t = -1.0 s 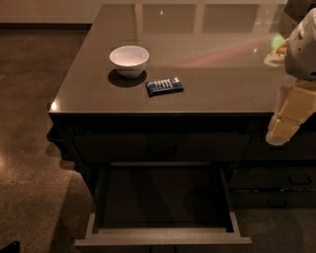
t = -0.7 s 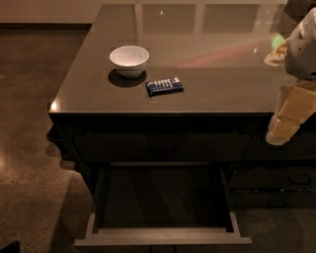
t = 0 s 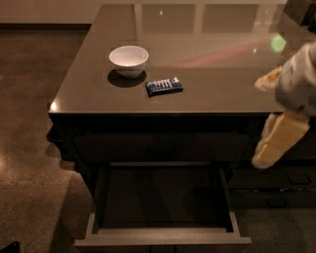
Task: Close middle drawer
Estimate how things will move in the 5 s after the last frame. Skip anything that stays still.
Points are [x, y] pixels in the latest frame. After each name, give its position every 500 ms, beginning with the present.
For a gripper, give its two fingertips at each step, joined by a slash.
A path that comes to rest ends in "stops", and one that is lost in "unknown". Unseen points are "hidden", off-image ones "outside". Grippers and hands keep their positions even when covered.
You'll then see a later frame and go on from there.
robot gripper: [256, 85]/[259, 165] [237, 120]/[238, 195] [231, 131]/[231, 206] [225, 158]/[221, 229] [218, 191]/[212, 251] [213, 195]/[209, 251] [208, 207]/[204, 251] [201, 222]/[197, 251] [197, 231]/[193, 251] [194, 239]/[190, 251] [191, 243]/[187, 251]

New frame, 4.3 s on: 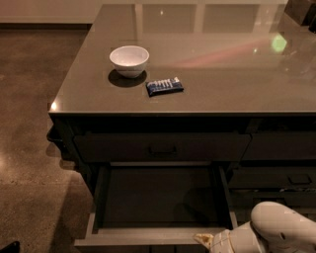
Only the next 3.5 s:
dark gray drawer with metal handle: [162, 210] [162, 210] [162, 210] [162, 205] [161, 190] [161, 182] [161, 173] [160, 168]
robot gripper: [195, 237]/[191, 251] [192, 242]/[188, 251] [189, 246]/[185, 251] [187, 246]/[184, 251] [186, 237]/[183, 251] [185, 222]/[183, 250] [184, 207]/[183, 246] [183, 198]/[183, 244]

